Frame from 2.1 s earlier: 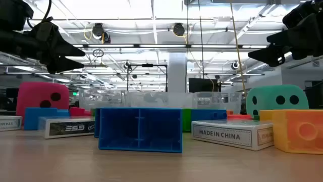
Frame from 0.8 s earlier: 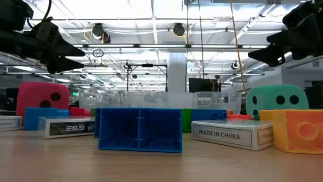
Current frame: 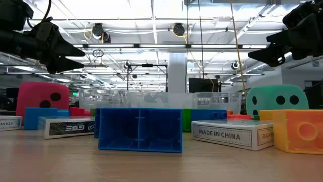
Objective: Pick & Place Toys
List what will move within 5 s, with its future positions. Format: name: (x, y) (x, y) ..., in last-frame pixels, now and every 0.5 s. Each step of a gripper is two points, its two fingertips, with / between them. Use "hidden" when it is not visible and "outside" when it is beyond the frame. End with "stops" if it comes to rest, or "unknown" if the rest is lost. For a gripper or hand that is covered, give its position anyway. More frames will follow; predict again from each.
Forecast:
robot's right gripper: (266, 47)/(250, 60) (266, 47)/(250, 60) (266, 47)/(250, 60) (264, 36)/(248, 52) (263, 19)/(248, 45) (255, 14)/(246, 39) outside (261, 44)/(241, 41) (297, 100)/(270, 82) (294, 101)/(269, 82) (283, 96)/(270, 85)

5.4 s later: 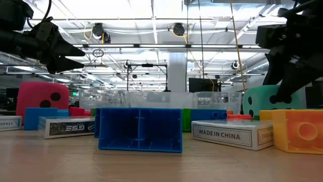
green foam die: (274, 105) (268, 91) (229, 56) (215, 66) (209, 89) (206, 103) stops
robot's right gripper: (285, 107)/(278, 102) (276, 84)/(271, 82) (232, 35)/(230, 34) (209, 72)/(209, 70) (208, 96)/(207, 94) (203, 98)/(201, 93) (204, 96)/(203, 86) (208, 79)/(207, 72) (226, 95)/(222, 92) (223, 98)/(222, 97) (224, 98)/(224, 98)

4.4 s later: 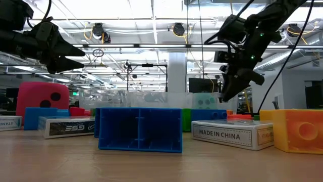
robot's left gripper: (84, 66)/(85, 54) (84, 66)/(85, 54) (84, 66)/(85, 54) (84, 66)/(85, 54) (84, 66)/(85, 54) (85, 61)/(86, 50) (87, 55)/(86, 34) (88, 50)/(85, 26) (102, 13)/outside (80, 42)/(78, 43) (42, 71)/(44, 89)
robot's right gripper: (224, 99)/(222, 98) (224, 98)/(223, 98) (224, 98)/(224, 98) (222, 97)/(221, 96) (216, 64)/(212, 63) (217, 25)/(209, 36) (215, 24)/(208, 34) (215, 22)/(208, 32) (214, 19)/(207, 28) (215, 22)/(208, 31) (215, 22)/(208, 30)

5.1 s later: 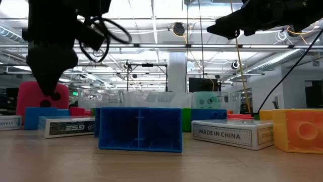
pink foam die: (43, 103) (30, 100) (56, 83) (114, 21) (165, 0) (169, 0) (172, 0) (179, 2) (204, 68) (210, 77) (217, 89)
robot's left gripper: (38, 73)/(41, 91) (15, 92)/(15, 104) (34, 72)/(37, 81) (103, 20)/(109, 17) (157, 2)/outside (161, 4)/outside (162, 8)/(164, 2) outside outside (148, 5)/outside (147, 6)/outside
robot's right gripper: (215, 22)/(208, 30) (215, 21)/(207, 29) (215, 22)/(208, 30) (216, 20)/(209, 30) (203, 2)/(197, 12) outside/(182, 4) outside outside/(189, 3) (212, 63)/(212, 62) (218, 70)/(217, 69) (226, 81)/(226, 80)

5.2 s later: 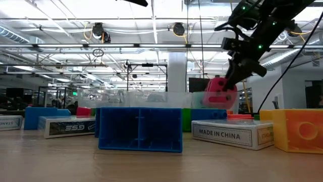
pink foam die: (220, 94) (218, 98) (214, 101) (212, 104) stops
white and blue card box: (7, 123) (7, 123) (7, 123) (7, 123) (7, 123) (7, 123) (7, 121) (7, 114) (8, 107) (21, 80) (86, 37)
robot's left gripper: (147, 6)/outside (148, 6)/outside (148, 6)/outside outside (127, 18)/outside (77, 60)/(72, 36) outside outside outside outside (109, 45)/(111, 41)
robot's right gripper: (226, 87)/(225, 85) (223, 90)/(220, 85) (213, 80)/(212, 75) (209, 68)/(209, 67) (217, 30)/(212, 36) (219, 29)/(213, 37) (218, 27)/(211, 33) stops

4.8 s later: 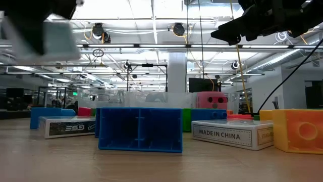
white and blue card box: (42, 41) (151, 31) (154, 50) (156, 69) (158, 86) (157, 96) (156, 105) stops
robot's left gripper: (50, 58)/(52, 54) (162, 45)/(164, 43) (175, 55)/(176, 53) (157, 78)/(158, 78) (159, 98)/(161, 99) (157, 93)/(164, 96) (159, 83)/(166, 83) (166, 53)/(171, 47) (142, 32)/(145, 20) (138, 42)/(141, 28) (138, 43)/(141, 29)
robot's right gripper: (218, 28)/(212, 34) (210, 30)/(206, 36) (192, 42)/(192, 47) (192, 46)/(192, 50) (192, 46)/(192, 50) (193, 48)/(193, 52) (193, 49)/(193, 53) (192, 48)/(193, 52) (205, 12)/(196, 26) (257, 82)/(206, 87) (270, 134)/(223, 127)

